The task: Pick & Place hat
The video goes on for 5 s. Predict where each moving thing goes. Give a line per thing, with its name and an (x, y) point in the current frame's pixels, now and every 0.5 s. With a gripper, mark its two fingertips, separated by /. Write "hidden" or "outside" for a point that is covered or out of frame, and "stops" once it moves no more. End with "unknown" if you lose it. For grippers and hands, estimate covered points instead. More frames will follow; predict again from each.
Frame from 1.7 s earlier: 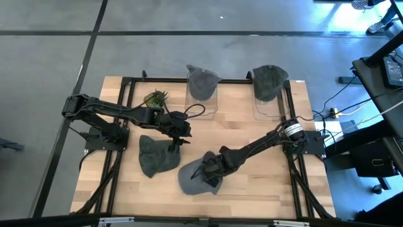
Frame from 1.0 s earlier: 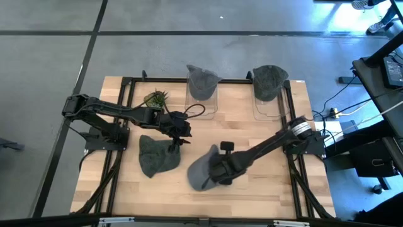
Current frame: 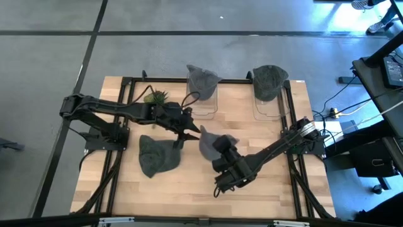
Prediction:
gray baseball cap: (217, 145) (213, 144) (209, 143) (204, 139) (203, 137) (205, 138) (205, 137) (203, 136) (200, 139) (204, 110) (205, 88)
robot's left gripper: (200, 133)/(199, 139) (201, 124)/(200, 130) (200, 125)/(199, 130) (200, 127)/(199, 132) (200, 127)/(198, 132) (198, 128)/(196, 133) (198, 129)/(196, 134) (198, 130)/(197, 132) (198, 131)/(198, 131) (200, 109)/(200, 109) (199, 81)/(199, 81)
robot's right gripper: (219, 139)/(219, 139) (216, 136)/(216, 136) (209, 137)/(209, 137) (204, 133)/(204, 133) (202, 128)/(202, 128) (202, 130)/(202, 130) (202, 128)/(202, 128) (202, 126)/(201, 126) (202, 128)/(200, 126) (226, 131)/(228, 122) (241, 123)/(246, 115)

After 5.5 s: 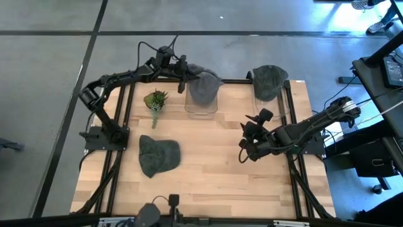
robot's left gripper: (199, 77)/(199, 77) (195, 71)/(196, 72) (195, 71)/(195, 72) (193, 68)/(195, 72) (189, 65)/(191, 70) (176, 103)/(176, 108) (150, 127)/(155, 132) (143, 141)/(149, 145) (140, 153)/(147, 154) (138, 159)/(145, 159) (140, 160)/(148, 160)

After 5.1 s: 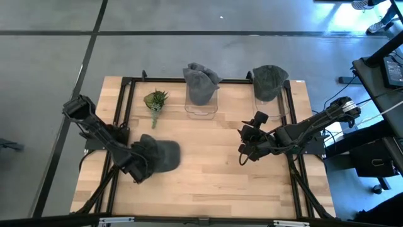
dark green baseball cap: (159, 155) (173, 155) (187, 154) (199, 149) (210, 144) (210, 143) (210, 144) (222, 138) (256, 111) (276, 96) (271, 94)
robot's left gripper: (141, 159)/(148, 160) (154, 153)/(156, 155) (175, 141)/(175, 142) (201, 135)/(201, 136) (205, 133)/(205, 133) (206, 133)/(206, 133) (206, 132)/(205, 133) (206, 131)/(205, 137) (205, 123)/(205, 131) stops
robot's right gripper: (238, 129)/(242, 122) (236, 130)/(240, 122) (227, 130)/(231, 122) (215, 137)/(215, 127) (212, 136)/(214, 123) (210, 139)/(211, 130) (210, 135)/(210, 134) (220, 129)/(220, 128) (260, 91)/(261, 90) (278, 81)/(279, 80) (266, 85)/(266, 84)

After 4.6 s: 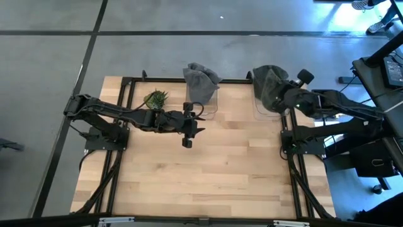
dark green baseball cap: (277, 95) (269, 94) (269, 92) stops
robot's left gripper: (205, 120)/(205, 128) (205, 120)/(205, 128) (205, 117)/(205, 125) (204, 114)/(205, 121) (204, 114)/(205, 121) (204, 113)/(204, 121) (195, 103)/(196, 110) (170, 111)/(171, 118) (163, 113)/(164, 119) (157, 109)/(158, 114) (158, 110)/(159, 116)
robot's right gripper: (278, 82)/(279, 81) (265, 86)/(266, 84) (266, 84)/(267, 83) (267, 82)/(268, 80) (268, 81)/(270, 77) (272, 76)/(277, 68) (239, 102)/(242, 92) (235, 140)/(233, 130) (242, 145)/(240, 135) (245, 139)/(244, 129) (249, 135)/(249, 126)

